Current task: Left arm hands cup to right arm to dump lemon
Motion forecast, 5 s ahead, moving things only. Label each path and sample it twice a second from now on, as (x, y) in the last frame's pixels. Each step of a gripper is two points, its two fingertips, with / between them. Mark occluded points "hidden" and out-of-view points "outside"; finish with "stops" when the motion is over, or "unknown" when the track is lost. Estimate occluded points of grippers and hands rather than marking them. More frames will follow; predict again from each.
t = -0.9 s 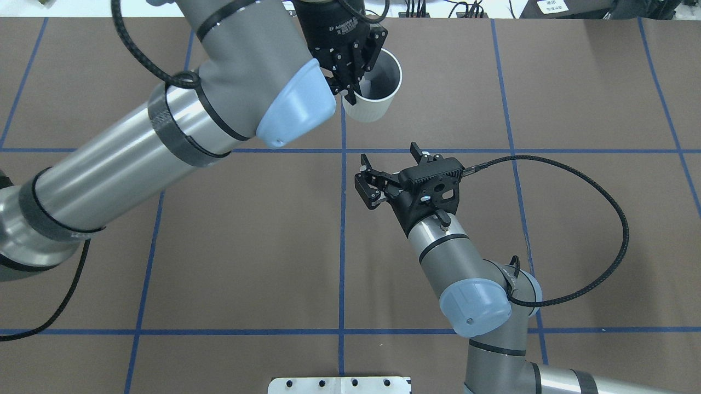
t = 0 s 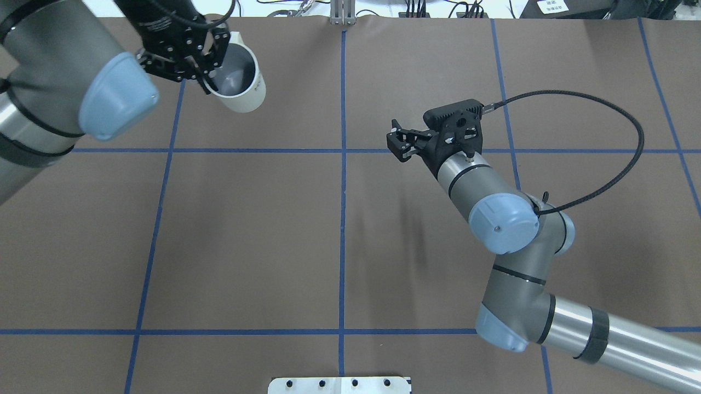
white HOME mug: (234, 76) (135, 122) (87, 162) (68, 184) (66, 190) (64, 194) (59, 197) (55, 199) stops
robot's left gripper: (209, 91)/(212, 90) (105, 131)/(108, 131) (52, 167)/(55, 168) (39, 186)/(41, 186) (40, 192)/(43, 192) (39, 195)/(41, 195) (33, 198)/(35, 198) (15, 196)/(30, 197) outside/(12, 166) outside outside
robot's right gripper: (393, 122)/(435, 112) (440, 89)/(480, 79) (495, 79)/(535, 69) (547, 77)/(586, 73) (566, 86)/(604, 81) (565, 86)/(604, 80) (564, 84)/(604, 79) (564, 84)/(604, 79) (578, 86)/(617, 79) (642, 106)/(682, 91) outside

